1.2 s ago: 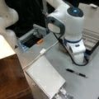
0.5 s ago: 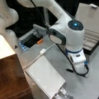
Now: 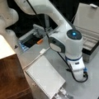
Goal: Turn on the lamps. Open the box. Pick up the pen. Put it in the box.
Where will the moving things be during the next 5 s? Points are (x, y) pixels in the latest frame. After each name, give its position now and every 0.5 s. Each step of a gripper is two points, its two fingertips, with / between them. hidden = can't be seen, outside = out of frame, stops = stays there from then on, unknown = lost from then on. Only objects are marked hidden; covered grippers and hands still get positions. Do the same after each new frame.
black pen: (77, 73) (77, 73) (77, 73) (77, 73) (77, 71) (76, 68) (75, 60) (74, 49) (74, 40) (75, 35) (78, 33)
gripper: (75, 77)/(70, 66) (76, 78)/(72, 67) (76, 78)/(73, 68) (77, 77)/(74, 69) (76, 75)/(75, 72) (75, 71)/(74, 70) (73, 61)/(73, 60) (72, 51)/(72, 50) (71, 39)/(72, 38) (73, 35)/(74, 34) (76, 33)/(77, 32)

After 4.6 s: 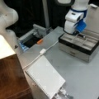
black pen: (75, 34) (79, 33) (82, 34) (83, 34) (82, 35) (80, 37) (79, 38) stops
gripper: (74, 34)/(75, 33) (77, 33)/(78, 33) (80, 35)/(81, 34) (81, 35)/(82, 34) (80, 35)/(81, 34) (79, 37)/(79, 36) (78, 39)/(81, 35) (77, 40)/(83, 34) (75, 36)/(81, 31) (71, 37)/(77, 31) (65, 40)/(72, 33)

